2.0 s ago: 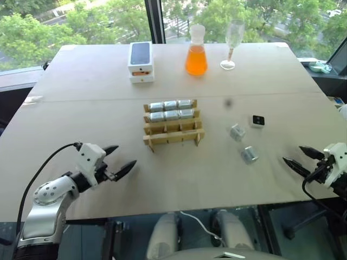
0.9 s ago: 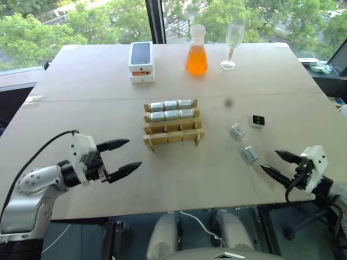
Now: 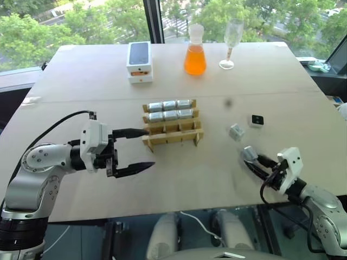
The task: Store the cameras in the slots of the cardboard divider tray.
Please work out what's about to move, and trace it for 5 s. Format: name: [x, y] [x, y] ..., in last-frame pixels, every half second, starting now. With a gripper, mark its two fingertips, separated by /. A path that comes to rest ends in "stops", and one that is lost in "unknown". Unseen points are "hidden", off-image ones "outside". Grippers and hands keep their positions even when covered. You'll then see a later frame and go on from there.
small silver camera: [249, 154] [247, 145] [178, 125] [147, 131] [151, 131] stops
small silver camera: [237, 132] [237, 132] hidden hidden hidden hidden hidden [232, 131] [232, 131] [223, 128] [197, 126]
silver camera with black face: [258, 121] [258, 121] hidden [254, 120] [250, 119] [249, 119] [249, 119] hidden [252, 119] [253, 120] hidden
left gripper: [149, 132]/[155, 162] [150, 140]/[152, 172] [130, 134]/[136, 162] [99, 141]/[114, 164] [100, 139]/[116, 162] [102, 137]/[118, 160] [106, 135]/[122, 158] [128, 131]/[139, 157] [143, 125]/[151, 152] [143, 126]/[150, 153] [133, 131]/[143, 156]
right gripper: [252, 154]/[243, 160] [251, 146]/[244, 150] [182, 120]/[179, 131] [150, 125]/[149, 135] [153, 125]/[153, 135] [151, 122]/[157, 143] [156, 114]/[161, 141] [211, 102]/[201, 126] [238, 126]/[224, 139] [227, 127]/[220, 134] [200, 122]/[198, 131]

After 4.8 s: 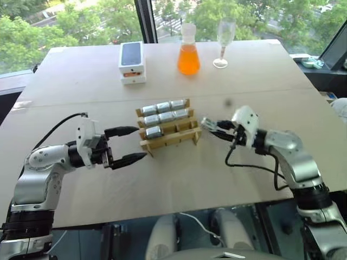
small silver camera: [209, 125] [179, 127] [168, 128] stops
silver camera with black face: hidden hidden hidden hidden hidden [249, 119] [249, 119] [235, 117] [208, 117] [189, 124] [188, 127]
left gripper: [139, 128]/[147, 154] [123, 135]/[136, 158] [115, 139]/[132, 162] [116, 138]/[133, 161] [128, 128]/[143, 153] [152, 114]/[162, 140] [163, 108]/[169, 135] [171, 101]/[177, 126] [184, 93]/[191, 114] [189, 109]/[196, 131] [191, 124]/[190, 131]
right gripper: [213, 123]/[209, 131] [181, 122]/[181, 132] [169, 121]/[171, 132] [168, 115]/[171, 135] [188, 109]/[188, 130] [235, 115]/[223, 125] [255, 117]/[240, 120] [239, 112]/[229, 121] [203, 107]/[206, 124] [184, 120]/[186, 129] [185, 124]/[184, 134]

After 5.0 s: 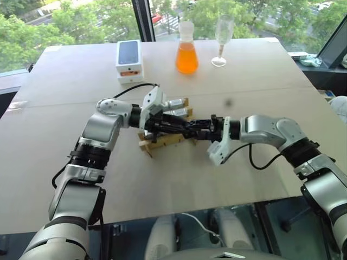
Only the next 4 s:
silver camera with black face: [188, 127] [187, 125] [185, 123] [187, 121] [187, 119] [187, 118] [188, 122] [188, 125] [189, 126]
left gripper: [191, 124]/[190, 131] [189, 122]/[190, 132] [188, 119]/[191, 133] [189, 120]/[194, 128] [189, 117]/[194, 125] [189, 115]/[195, 122] [190, 120]/[194, 127] [188, 115]/[195, 129] [160, 128]/[170, 145]
right gripper: [185, 124]/[184, 134] [184, 122]/[184, 132] [183, 120]/[183, 130] [201, 125]/[200, 139] [223, 133]/[220, 152] [242, 141]/[235, 164] [244, 139]/[236, 161] [245, 137]/[236, 159] [253, 141]/[244, 163]

